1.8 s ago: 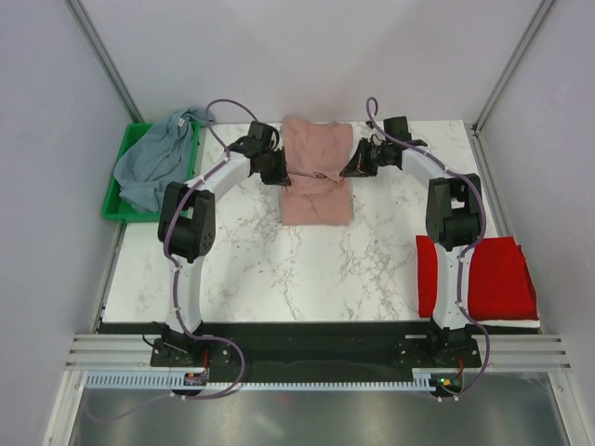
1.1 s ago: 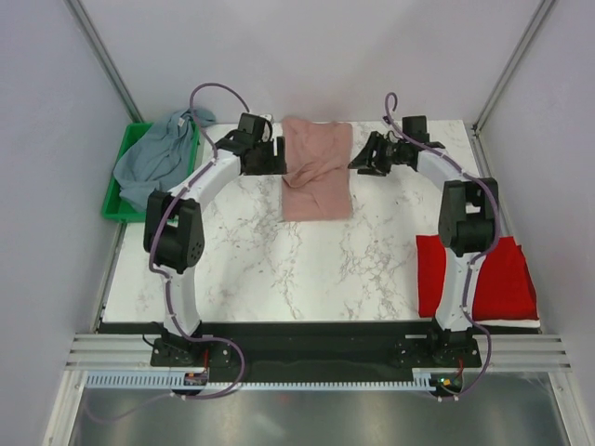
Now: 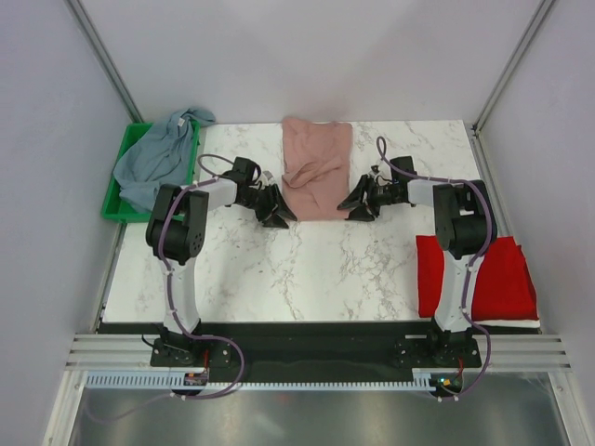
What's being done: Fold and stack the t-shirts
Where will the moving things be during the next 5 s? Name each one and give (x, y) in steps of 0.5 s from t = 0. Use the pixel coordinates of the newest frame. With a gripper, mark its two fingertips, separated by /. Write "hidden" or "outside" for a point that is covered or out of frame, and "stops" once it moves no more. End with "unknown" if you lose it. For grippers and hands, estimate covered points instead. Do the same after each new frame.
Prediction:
pink t-shirt: (317, 170) (317, 171) (323, 176) (324, 178) (326, 180) (327, 181) stops
robot's left gripper: (289, 226)/(296, 219) (291, 219)/(291, 219) (284, 198)/(284, 198) (281, 227)/(281, 227) (294, 150)/(299, 148) (283, 159)/(297, 157) (273, 178)/(288, 172) (284, 182)/(295, 175) (285, 166)/(290, 164) (321, 171)/(321, 171) (325, 198)/(325, 198)
robot's right gripper: (339, 208)/(345, 218) (341, 220)/(341, 220) (347, 221)/(347, 221) (354, 241)/(354, 241) (355, 161)/(357, 163) (351, 154)/(356, 159) (353, 176)/(359, 180) (354, 190)/(362, 193) (370, 185)/(382, 190) (361, 184)/(368, 194) (359, 181)/(365, 192)

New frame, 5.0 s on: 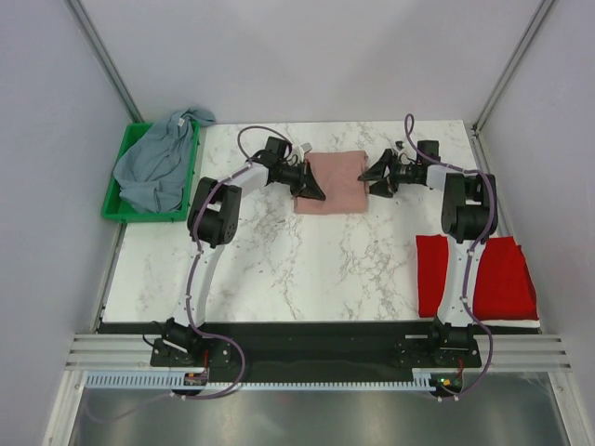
pink t-shirt: (332, 182) (334, 184) (341, 199) (373, 224) (404, 247) (431, 256) (440, 253) (449, 248) (459, 243) (463, 254) (470, 265)
robot's left gripper: (325, 199)/(325, 199) (328, 200)/(328, 200) (296, 174)/(297, 173) (274, 153)/(275, 153) (271, 144)/(272, 144) (278, 146)/(279, 146) (288, 148)/(289, 148) (288, 146)/(289, 145) (293, 147)/(294, 147) (309, 154)/(310, 154) (312, 157)/(313, 157)
robot's right gripper: (359, 180)/(365, 192) (346, 185)/(349, 188) (360, 195)/(360, 195) (380, 228)/(380, 228) (418, 237)/(418, 237) (439, 249)/(439, 249) (450, 246)/(450, 246) (458, 240)/(458, 240) (476, 233)/(476, 233) (485, 243)/(485, 243) (491, 262)/(491, 262)

